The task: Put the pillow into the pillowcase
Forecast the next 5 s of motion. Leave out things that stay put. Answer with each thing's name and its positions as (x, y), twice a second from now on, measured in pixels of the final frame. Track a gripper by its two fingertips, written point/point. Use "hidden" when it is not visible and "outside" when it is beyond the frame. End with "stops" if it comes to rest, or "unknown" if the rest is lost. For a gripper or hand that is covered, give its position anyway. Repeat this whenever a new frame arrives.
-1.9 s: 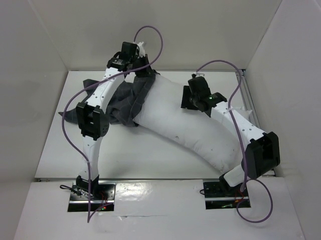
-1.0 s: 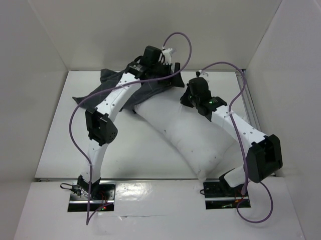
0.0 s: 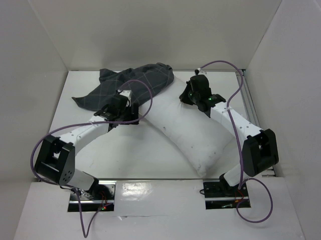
white pillow: (185, 122) (184, 121) (184, 119) (186, 105) (187, 104) (185, 105) (184, 106) (184, 106) (183, 106) (177, 108) (173, 110)
dark grey checked pillowcase: (126, 87) (127, 86) (127, 85) (127, 85) (117, 107) (116, 110) (116, 110) (115, 110) (116, 106) (121, 95) (118, 91)
robot's left gripper: (124, 119)/(138, 120) (126, 109)/(135, 109) (129, 105)/(129, 105) (154, 78)/(154, 78) (153, 126)/(153, 126) (151, 103)/(161, 107) (138, 74)/(151, 73) (140, 82)/(142, 82) (160, 82)/(160, 82) (170, 83)/(178, 84) (137, 74)/(152, 77)
robot's right gripper: (181, 97)/(181, 97) (180, 96)/(180, 96) (180, 96)/(180, 96) (187, 76)/(187, 76) (175, 90)/(175, 90) (169, 92)/(174, 93) (184, 81)/(202, 86) (210, 96)/(227, 102) (205, 101)/(205, 101) (200, 105)/(200, 105) (190, 108)/(205, 114)

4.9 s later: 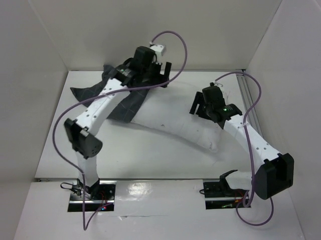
white pillow: (173, 110) (173, 109) (173, 109) (173, 109) (172, 110) (175, 104) (184, 109) (178, 118) (168, 108) (168, 90) (171, 84)
dark grey checked pillowcase: (118, 91) (118, 91) (118, 91) (118, 90) (118, 89) (119, 90) (122, 104) (123, 111) (120, 102) (118, 90) (120, 84)
robot's left gripper: (152, 77)/(168, 81) (117, 108)/(130, 107) (121, 124)/(134, 121) (117, 119)/(126, 117) (132, 115)/(132, 115) (161, 108)/(161, 108) (163, 97)/(163, 97) (166, 113)/(166, 113) (154, 75)/(168, 75) (130, 47)/(143, 47) (126, 94)/(138, 93)
robot's right gripper: (191, 110)/(205, 114) (189, 102)/(206, 108) (191, 106)/(208, 112) (192, 114)/(209, 119) (190, 123)/(200, 126) (192, 115)/(192, 115) (205, 95)/(205, 95) (212, 113)/(212, 113) (195, 89)/(199, 92) (216, 55)/(229, 66) (167, 78)/(183, 78)

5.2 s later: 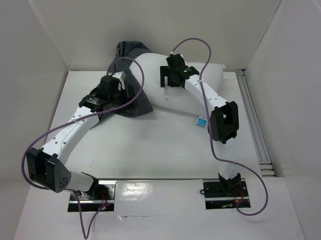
white pillow: (172, 83) (172, 83) (172, 83) (172, 83) (172, 83) (172, 83) (172, 83) (177, 83) (195, 79) (192, 79) (189, 81)
dark grey checked pillowcase: (121, 84) (120, 83) (120, 82) (118, 81) (111, 80) (111, 80) (112, 80) (114, 83) (123, 91) stops
robot's left gripper: (127, 107)/(139, 105) (140, 113)/(155, 114) (139, 109)/(151, 110) (113, 89)/(113, 89) (88, 69)/(102, 66) (111, 81)/(125, 78) (110, 85)/(116, 83) (132, 85)/(132, 85) (156, 80)/(156, 80) stops
robot's right gripper: (164, 85)/(180, 84) (171, 87)/(188, 87) (198, 87)/(216, 90) (199, 90)/(217, 94) (196, 92)/(214, 95) (195, 93)/(213, 96) (196, 94)/(213, 97) (208, 97)/(223, 104) (192, 93)/(196, 94) (210, 76)/(223, 82) (197, 79)/(197, 79)

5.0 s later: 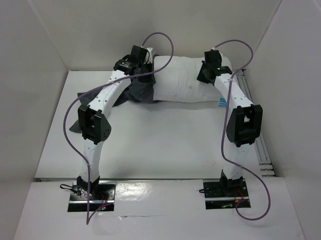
white pillow: (190, 79) (185, 106) (181, 112) (180, 113) (178, 113) (176, 107) (181, 106) (186, 113) (190, 109) stops
dark grey checked pillowcase: (120, 91) (123, 93) (121, 94) (120, 94) (118, 94) (133, 83) (158, 69) (159, 71) (155, 72) stops
robot's left gripper: (156, 82)/(156, 82) (160, 95)/(160, 95) (155, 75)/(167, 77) (145, 71)/(158, 75) (146, 74)/(146, 74) (169, 74)/(169, 74) (189, 79)/(189, 79) (195, 88)/(210, 93) (133, 77)/(145, 77) (137, 109)/(148, 105) (141, 100)/(150, 97)
robot's right gripper: (200, 79)/(200, 79) (183, 104)/(183, 104) (173, 106)/(190, 109) (217, 103)/(231, 115) (210, 117)/(223, 128) (196, 112)/(196, 112) (197, 113)/(197, 113) (204, 114)/(219, 121) (179, 86)/(199, 88) (168, 105)/(185, 101) (175, 104)/(192, 102)

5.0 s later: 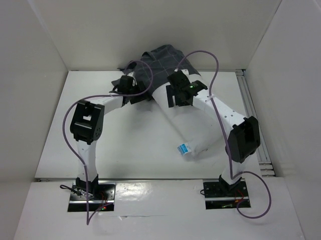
white pillow: (190, 109) (190, 108) (191, 108) (192, 107) (193, 107) (194, 107) (194, 108) (185, 107) (176, 115) (177, 120) (174, 123)
dark grey checked pillowcase: (155, 72) (155, 71) (155, 71) (154, 71) (154, 71) (155, 71) (155, 71) (142, 82) (124, 103) (121, 114) (118, 117)
robot's left gripper: (141, 100)/(150, 97) (146, 94)/(146, 94) (143, 102)/(157, 102) (137, 101)/(150, 102) (143, 97)/(155, 98) (146, 100)/(158, 102) (152, 94)/(152, 94) (156, 71)/(156, 71) (160, 121)/(160, 121) (163, 123)/(167, 124) (152, 85)/(152, 85)
robot's right gripper: (175, 104)/(192, 102) (177, 105)/(195, 103) (180, 103)/(197, 102) (182, 102)/(199, 102) (184, 102)/(202, 102) (184, 102)/(202, 102) (189, 107)/(206, 108) (203, 69)/(203, 69) (176, 117)/(176, 117) (173, 117)/(173, 117) (179, 102)/(198, 104)

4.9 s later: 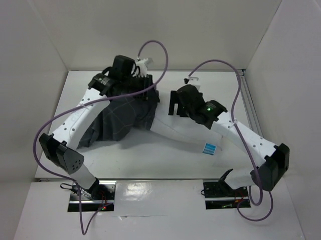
white pillow: (176, 121) (170, 127) (170, 127) (165, 122) (167, 121) (172, 113) (175, 109) (174, 109) (175, 102) (177, 76) (174, 81)
dark grey checked pillowcase: (119, 114) (115, 125) (115, 124) (114, 117) (133, 98) (137, 85) (134, 82) (134, 82) (133, 79) (128, 70) (122, 81)
robot's left gripper: (157, 100)/(159, 100) (144, 88)/(154, 88) (142, 96)/(153, 97) (155, 91)/(155, 91) (190, 96)/(190, 96) (178, 88)/(192, 92) (125, 125)/(139, 126) (132, 113)/(143, 113) (140, 107)/(140, 107) (147, 80)/(147, 80) (159, 109)/(159, 109)
robot's right gripper: (171, 109)/(188, 110) (200, 101)/(218, 107) (205, 116)/(221, 123) (196, 117)/(196, 117) (191, 108)/(191, 108) (198, 112)/(211, 118) (199, 101)/(217, 106) (200, 111)/(217, 116) (194, 125)/(210, 130) (197, 90)/(198, 90) (190, 120)/(191, 120)

